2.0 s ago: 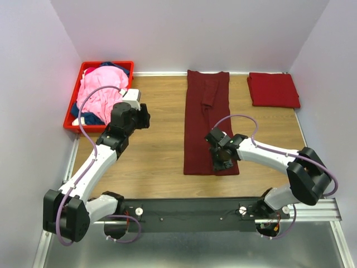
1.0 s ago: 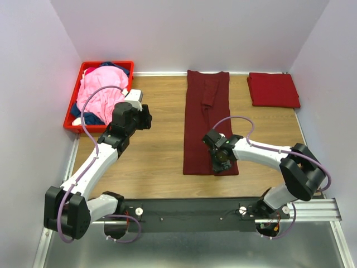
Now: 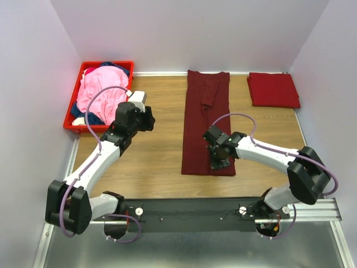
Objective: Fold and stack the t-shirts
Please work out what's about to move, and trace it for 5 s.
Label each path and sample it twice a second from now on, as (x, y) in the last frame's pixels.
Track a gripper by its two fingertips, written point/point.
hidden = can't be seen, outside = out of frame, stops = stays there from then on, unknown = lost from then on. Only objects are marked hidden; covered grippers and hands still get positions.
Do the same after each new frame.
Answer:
maroon t-shirt: (208, 125) (208, 125) (208, 125) (208, 125) (207, 125) (205, 125) (204, 125) (201, 134) (200, 123) (201, 119) (201, 118)
robot's left gripper: (146, 118)/(155, 119) (165, 138)/(173, 140) (170, 158)/(179, 160) (180, 160)/(188, 163) (178, 162)/(186, 165) (176, 165)/(182, 168) (174, 168)/(179, 170) (175, 185)/(175, 185) (180, 135)/(180, 135) (180, 122)/(180, 122) (179, 121)/(179, 121)
robot's right gripper: (213, 169)/(213, 169) (209, 172)/(215, 171) (226, 170)/(238, 171) (230, 171)/(241, 172) (228, 174)/(231, 174) (225, 174)/(225, 174) (222, 175)/(222, 175) (220, 187)/(220, 187) (223, 142)/(223, 142) (225, 129)/(225, 129) (224, 127)/(224, 127)

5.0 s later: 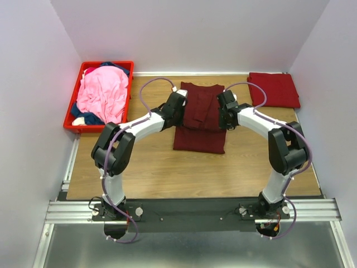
robot's left gripper: (180, 121)/(180, 121) (175, 125)/(180, 126) (179, 129)/(184, 130) (177, 117)/(182, 117) (178, 120)/(181, 120) (178, 122)/(178, 122) (176, 121)/(176, 121) (177, 118)/(177, 118) (176, 122)/(179, 122) (177, 122)/(178, 122) (181, 145)/(181, 145)
robot's right gripper: (224, 127)/(224, 127) (220, 125)/(226, 125) (215, 128)/(220, 128) (223, 127)/(230, 129) (222, 128)/(224, 129) (223, 127)/(223, 127) (222, 122)/(222, 122) (222, 119)/(222, 119) (221, 123)/(223, 124) (208, 122)/(210, 122) (204, 130)/(205, 130)

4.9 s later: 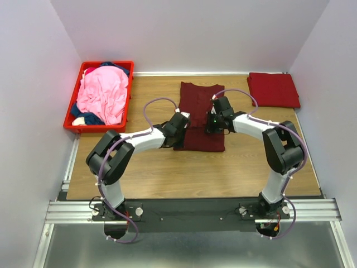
robot's left gripper: (181, 145)/(181, 145) (180, 145)/(180, 145) (179, 147)/(179, 147) (185, 145)/(185, 145) (178, 149)/(178, 149) (180, 139)/(180, 139) (176, 143)/(176, 143) (182, 115)/(182, 115) (176, 116)/(176, 116) (166, 110)/(171, 109) (159, 138)/(169, 138)
robot's right gripper: (205, 131)/(206, 131) (204, 110)/(205, 111) (203, 121)/(205, 121) (215, 144)/(216, 145) (223, 146)/(224, 147) (202, 147)/(203, 148) (206, 148)/(207, 149) (215, 115)/(216, 116) (217, 118)/(218, 121) (212, 126)/(222, 129) (214, 150)/(225, 151)

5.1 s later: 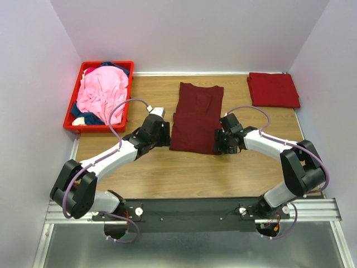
maroon t-shirt: (198, 119) (198, 119) (198, 119) (198, 119) (198, 119) (192, 127) (188, 129) (184, 130) (182, 130) (180, 128) (180, 127)
robot's left gripper: (159, 138)/(170, 139) (162, 140)/(173, 141) (165, 144)/(173, 146) (168, 145)/(176, 146) (172, 147)/(177, 148) (176, 165)/(176, 165) (180, 172)/(180, 172) (163, 134)/(163, 134) (156, 122)/(156, 122) (155, 118)/(156, 118) (146, 109)/(155, 108)
robot's right gripper: (214, 151)/(224, 152) (215, 152)/(223, 152) (217, 152)/(217, 152) (217, 152)/(217, 152) (217, 152)/(217, 152) (216, 161)/(216, 161) (215, 164)/(215, 164) (209, 121)/(209, 121) (199, 111)/(199, 111) (197, 111)/(197, 111) (202, 105)/(210, 105)

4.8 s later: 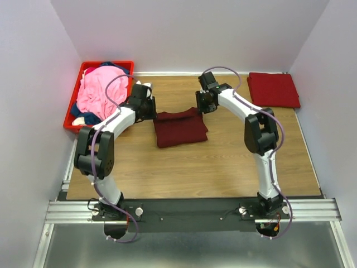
maroon t-shirt: (180, 128) (180, 126) (180, 126) (180, 126) (180, 126) (180, 125) (182, 124) (182, 125) (182, 126) (185, 123) (187, 121)
robot's left gripper: (152, 116)/(156, 115) (145, 114)/(154, 113) (149, 112)/(156, 111) (153, 109)/(156, 108) (155, 112)/(155, 112) (157, 108)/(157, 108) (159, 106)/(159, 106) (157, 107)/(162, 106) (159, 96)/(165, 95) (166, 109)/(170, 108) (165, 98)/(169, 97)
robot's right gripper: (199, 113)/(204, 113) (200, 103)/(207, 103) (195, 107)/(201, 107) (193, 104)/(195, 104) (193, 104)/(193, 104) (195, 106)/(195, 106) (200, 103)/(200, 103) (200, 107)/(203, 106) (190, 95)/(195, 95) (194, 102)/(197, 106) (202, 98)/(205, 103)

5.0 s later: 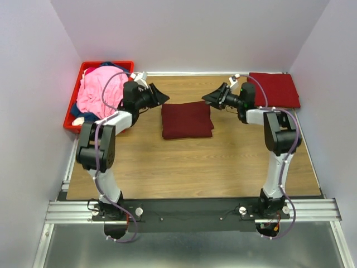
robot's left gripper: (165, 98)/(169, 97) (171, 136)/(174, 135) (158, 128)/(162, 127) (130, 105)/(144, 104) (132, 110)/(145, 110) (182, 112)/(194, 116) (209, 127)/(216, 132) (211, 132)/(215, 135) (208, 135)/(208, 135) (211, 128)/(211, 128) (209, 127)/(214, 130)
robot's right gripper: (202, 98)/(205, 103) (199, 125)/(201, 130) (192, 119)/(195, 123) (165, 123)/(168, 129) (170, 113)/(177, 116) (237, 114)/(248, 121) (245, 115)/(256, 123) (241, 117)/(252, 125) (230, 116)/(238, 124) (209, 115)/(214, 124) (205, 124)/(205, 124)

